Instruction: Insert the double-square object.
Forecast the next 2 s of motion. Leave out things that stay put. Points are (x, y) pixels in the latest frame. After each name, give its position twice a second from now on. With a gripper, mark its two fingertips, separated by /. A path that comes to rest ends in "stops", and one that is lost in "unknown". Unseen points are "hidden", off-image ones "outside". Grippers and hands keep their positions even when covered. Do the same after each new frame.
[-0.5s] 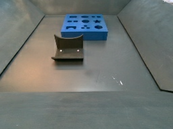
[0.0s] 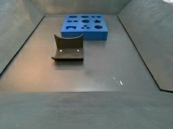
purple double-square peg: hidden hidden (79, 1) (75, 10) (73, 16)
robot gripper: outside outside outside (68, 9)/(81, 9) (67, 15)/(78, 15)

